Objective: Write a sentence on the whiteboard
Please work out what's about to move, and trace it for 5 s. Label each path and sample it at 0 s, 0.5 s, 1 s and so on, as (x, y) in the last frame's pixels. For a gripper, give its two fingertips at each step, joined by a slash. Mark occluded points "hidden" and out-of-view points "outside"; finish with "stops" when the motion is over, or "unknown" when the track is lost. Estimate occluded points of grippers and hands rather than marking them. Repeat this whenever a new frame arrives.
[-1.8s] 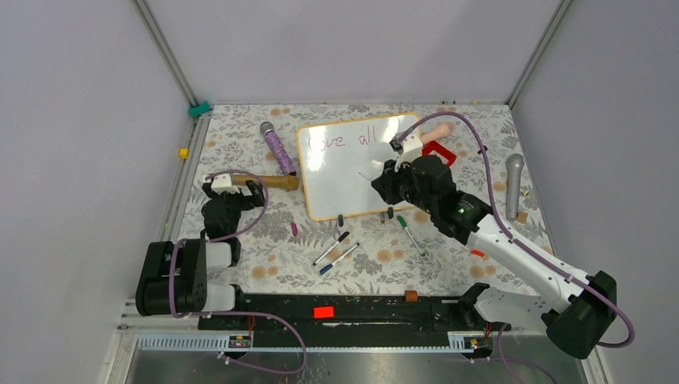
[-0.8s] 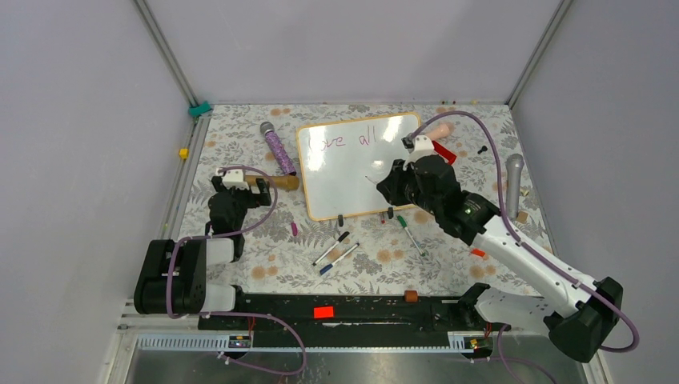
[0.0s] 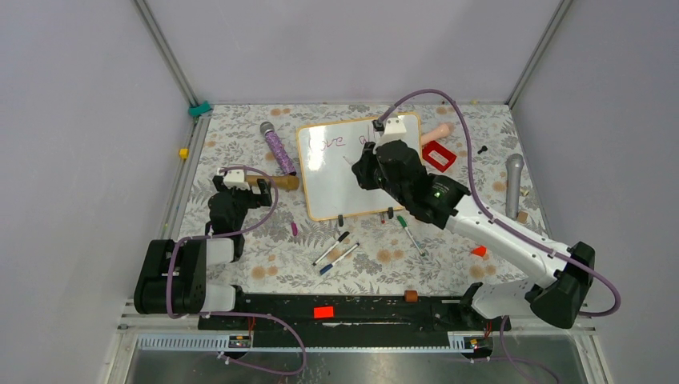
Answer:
robot's right gripper: (354, 167)/(357, 166) (343, 156)/(346, 155) (340, 167)/(342, 166) (320, 171)/(322, 171) stops

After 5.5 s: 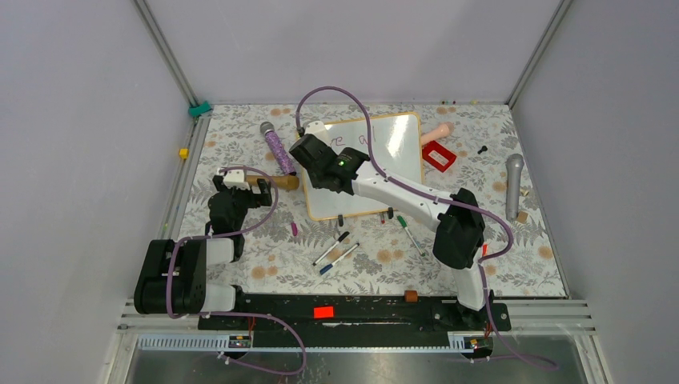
robot's right gripper: (321, 175)/(323, 174) (322, 175)/(324, 175) (323, 174)/(325, 173) (324, 173)/(326, 173) (325, 172)/(327, 171) (325, 169)/(327, 169) (325, 167)/(328, 166) (327, 169)/(330, 169) (330, 174)/(333, 173) (332, 166)/(335, 165) (330, 142)/(332, 141)

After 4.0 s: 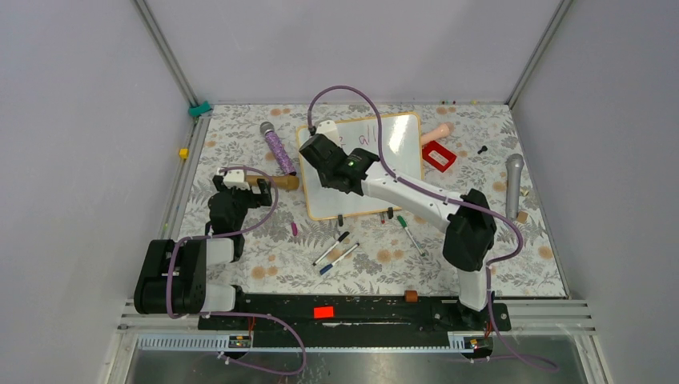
magenta marker pen: hidden hidden hidden hidden hidden (355, 155) (356, 154) (354, 156) (350, 162) (346, 167) (345, 167)
robot's left gripper: (241, 179)/(269, 181) (241, 179)/(269, 181) (241, 179)/(269, 181) (238, 180)/(266, 180) (257, 164)/(280, 160) (258, 162)/(277, 155) (252, 173)/(267, 160) (280, 167)/(291, 160) (295, 159)/(304, 154) (312, 158)/(313, 158) (318, 158)/(318, 158)
robot's right gripper: (331, 174)/(333, 173) (332, 163)/(335, 163) (330, 141)/(333, 140) (343, 151)/(346, 151) (350, 157)/(352, 156) (352, 154)/(354, 153) (354, 152)/(357, 152) (351, 156)/(354, 155) (347, 160)/(350, 159) (343, 165)/(346, 165) (342, 166)/(344, 166)

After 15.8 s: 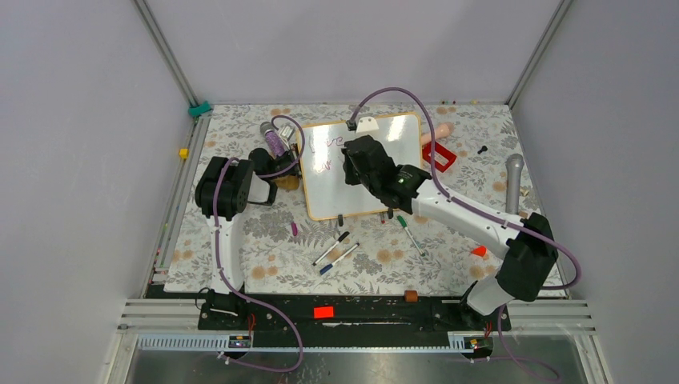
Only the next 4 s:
robot's left gripper: (330, 166)/(330, 166) (323, 165)/(323, 165) (289, 163)/(291, 155) (287, 159)/(293, 157) (294, 151)/(300, 154) (306, 154)/(311, 158) (311, 157)/(312, 158) stops

